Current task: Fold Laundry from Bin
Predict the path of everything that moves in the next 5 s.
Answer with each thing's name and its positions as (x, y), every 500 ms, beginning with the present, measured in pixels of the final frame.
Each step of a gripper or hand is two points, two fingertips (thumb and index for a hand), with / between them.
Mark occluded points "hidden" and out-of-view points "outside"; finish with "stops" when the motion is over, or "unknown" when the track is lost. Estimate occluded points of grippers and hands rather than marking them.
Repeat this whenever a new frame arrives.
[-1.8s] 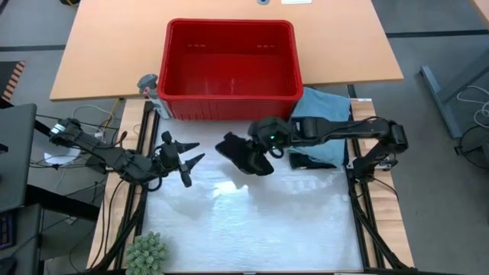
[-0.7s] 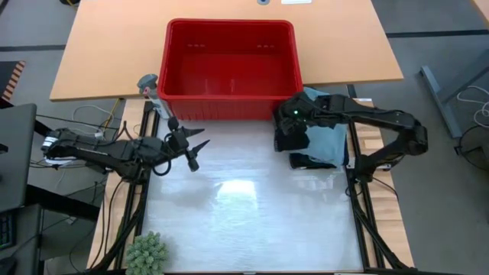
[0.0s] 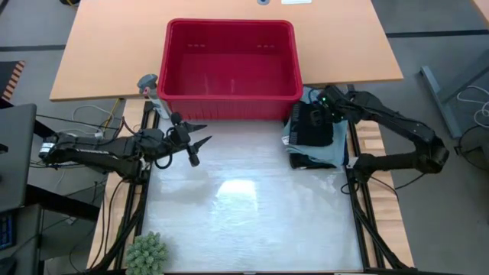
black Puma boxer shorts: (310, 125) (321, 119) stops
robot's left gripper: (207, 126)/(211, 136) (213, 120)/(217, 129) (224, 122)/(228, 130) (224, 121)/(229, 129) (224, 121)/(229, 128) (239, 138)/(242, 146) (263, 158)/(262, 167) (252, 145)/(251, 156) (244, 146)/(242, 157) (234, 142)/(233, 153) (249, 145)/(250, 153)
robot's right gripper: (325, 114)/(326, 114) (338, 112)/(340, 112) (337, 100)/(348, 100) (331, 123)/(332, 123) (327, 128)/(328, 127) (315, 138)/(316, 137) (305, 178)/(308, 168) (301, 177)/(306, 165) (306, 169)/(310, 164) (281, 183)/(281, 183) (303, 181)/(310, 175)

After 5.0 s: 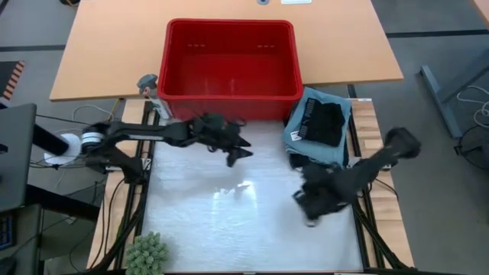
black Puma boxer shorts: (322, 122) (322, 122) (322, 122) (322, 122) (322, 122) (322, 122) (309, 141) (284, 173) (271, 180) (266, 180) (265, 180)
light blue folded garment: (318, 127) (318, 127) (318, 127) (318, 127) (318, 127) (318, 127) (307, 147) (284, 178) (272, 185) (269, 185) (268, 185)
dark folded garment: (316, 134) (316, 134) (316, 134) (316, 134) (316, 134) (316, 134) (305, 151) (280, 181) (268, 188) (264, 188) (264, 188)
robot's left gripper: (249, 145)/(250, 153) (282, 155)/(287, 161) (285, 164)/(293, 167) (286, 160)/(295, 161) (291, 166)/(299, 165) (295, 165)/(295, 165) (272, 176)/(272, 176) (237, 192)/(237, 192) (225, 187)/(225, 192) (210, 179)/(210, 193) (228, 127)/(226, 142)
robot's right gripper: (303, 181)/(310, 175) (322, 182)/(328, 177) (324, 186)/(329, 180) (323, 185)/(328, 178) (322, 184)/(327, 178) (322, 183)/(327, 177) (322, 182)/(327, 176) (319, 175)/(324, 170) (310, 174)/(315, 169) (307, 174)/(312, 170) (290, 181)/(290, 181)

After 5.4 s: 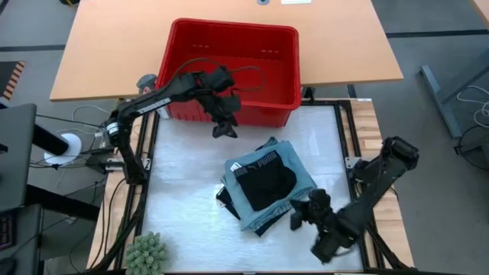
black Puma boxer shorts: (265, 180) (265, 180) (258, 178) (251, 176) (249, 176) (250, 176) (250, 176) (249, 177) (248, 180) stops
light blue folded garment: (268, 185) (268, 185) (261, 184) (254, 182) (251, 183) (251, 183) stops
dark folded garment: (264, 188) (264, 188) (259, 188) (254, 188) (252, 188) (252, 188) (252, 188) (252, 189) (250, 191) stops
robot's left gripper: (236, 127)/(235, 137) (228, 151)/(230, 162) (228, 158)/(233, 167) (224, 180)/(229, 190) (207, 171)/(214, 179) (197, 148)/(203, 150) (204, 156)/(210, 153) (206, 158)/(213, 155) (219, 167)/(226, 164) (209, 176)/(217, 174) (206, 184)/(214, 179)
robot's right gripper: (291, 199)/(291, 199) (317, 220)/(317, 220) (316, 207)/(316, 207) (297, 175)/(297, 175) (305, 172)/(307, 171) (312, 177)/(326, 175) (288, 183)/(297, 189) (274, 180)/(283, 187) (271, 181)/(280, 188) stops

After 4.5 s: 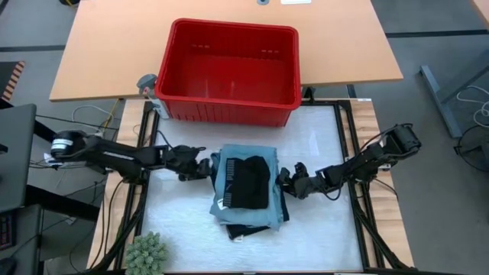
black Puma boxer shorts: (247, 183) (249, 183) (251, 184) (253, 183) (252, 178) (250, 169) (248, 149) (245, 121) (242, 92) (239, 79) (236, 66)
light blue folded garment: (247, 186) (249, 187) (251, 187) (252, 186) (251, 180) (248, 172) (245, 150) (242, 118) (239, 86) (237, 75) (234, 65)
dark folded garment: (249, 193) (250, 194) (252, 195) (253, 195) (252, 189) (249, 183) (247, 162) (244, 130) (241, 99) (237, 86) (233, 72)
robot's left gripper: (209, 176)/(217, 174) (206, 184)/(214, 179) (221, 191)/(229, 186) (231, 186)/(232, 186) (231, 178)/(231, 178) (234, 171)/(234, 171) (230, 162)/(230, 162) (228, 129)/(228, 129) (226, 89)/(226, 89) (226, 44)/(226, 44) (225, 56)/(225, 56)
robot's right gripper: (271, 180)/(280, 187) (270, 177)/(279, 185) (268, 176)/(277, 183) (270, 180)/(273, 181) (265, 172)/(267, 173) (262, 167)/(264, 168) (257, 159)/(259, 159) (257, 126)/(259, 127) (251, 88)/(252, 90) (239, 45)/(241, 47) (236, 58)/(238, 60)

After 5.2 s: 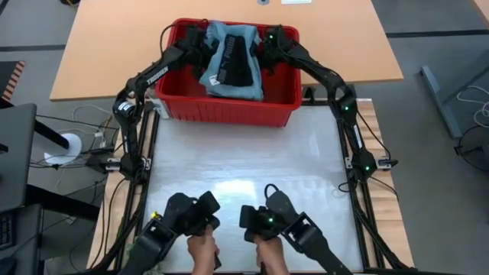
black Puma boxer shorts: (235, 61) (236, 66) (237, 71) stops
light blue folded garment: (233, 61) (233, 65) (234, 69) (233, 71) stops
hand on the left: (209, 227)/(199, 226) (208, 227)/(194, 227) (206, 227)/(190, 228) (205, 227)/(187, 229) outside outside outside outside (212, 239)/(198, 235) (201, 242)/(193, 237) outside
hand on the right: (255, 236)/(266, 228) (258, 233)/(271, 226) (260, 230)/(277, 224) (262, 228)/(280, 223) outside outside outside outside (254, 240)/(262, 230) (258, 229)/(269, 221) outside
robot's left gripper: (222, 60)/(222, 60) (214, 70)/(214, 69) (211, 72)/(213, 70) (201, 73)/(209, 69) (200, 51)/(207, 46) (205, 9)/(209, 8) (152, 27)/(154, 37) (205, 44)/(205, 53) (238, 53)/(242, 56) (220, 72)/(227, 77) (222, 58)/(229, 63)
robot's right gripper: (240, 63)/(241, 65) (250, 68)/(252, 70) (252, 67)/(258, 69) (256, 60)/(261, 62) (259, 37)/(263, 39) (290, 15)/(291, 14) (343, 35)/(344, 29) (265, 42)/(263, 39) (231, 48)/(232, 48) (239, 64)/(240, 64) (252, 57)/(253, 57)

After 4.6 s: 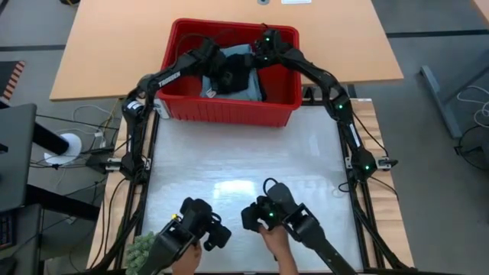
robot's left gripper: (218, 74)/(225, 79) (222, 50)/(229, 54) (211, 36)/(215, 45) (147, 72)/(148, 89) (140, 113)/(138, 126) (149, 131)/(147, 142) (160, 136)/(158, 146) (181, 141)/(181, 149) (190, 145)/(192, 154) (192, 154)/(192, 164) (192, 154)/(192, 164)
robot's right gripper: (242, 63)/(243, 63) (254, 49)/(255, 49) (278, 34)/(278, 33) (326, 94)/(325, 93) (330, 115)/(330, 114) (329, 128)/(328, 128) (312, 142)/(312, 141) (309, 153)/(309, 153) stops

